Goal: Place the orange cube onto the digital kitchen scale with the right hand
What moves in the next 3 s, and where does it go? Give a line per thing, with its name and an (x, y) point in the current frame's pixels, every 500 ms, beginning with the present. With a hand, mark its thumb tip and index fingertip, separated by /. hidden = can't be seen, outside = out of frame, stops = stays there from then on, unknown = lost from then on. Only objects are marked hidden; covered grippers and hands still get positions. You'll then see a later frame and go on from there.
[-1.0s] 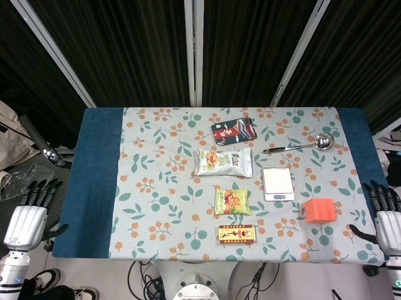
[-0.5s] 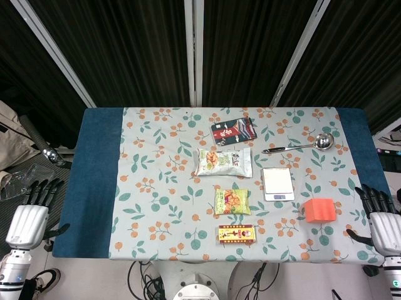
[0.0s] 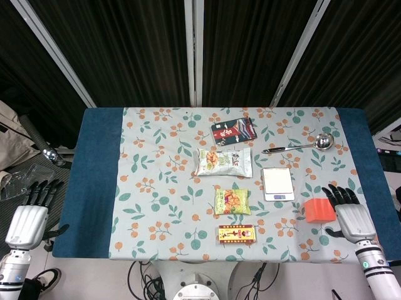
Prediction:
orange cube: (320, 210) (320, 210) (320, 202) (302, 186) (286, 179) (281, 179) (281, 179)
left robot hand: (69, 225)/(63, 182) (67, 227)/(62, 183) (67, 227)/(61, 184) (65, 228)/(59, 185) (63, 228)/(56, 185) stops
right robot hand: (326, 229)/(322, 187) (314, 225)/(308, 197) (310, 213)/(309, 197) (293, 197)/(292, 184) (279, 190)/(276, 177) (276, 191)/(268, 163) (307, 200)/(304, 160)

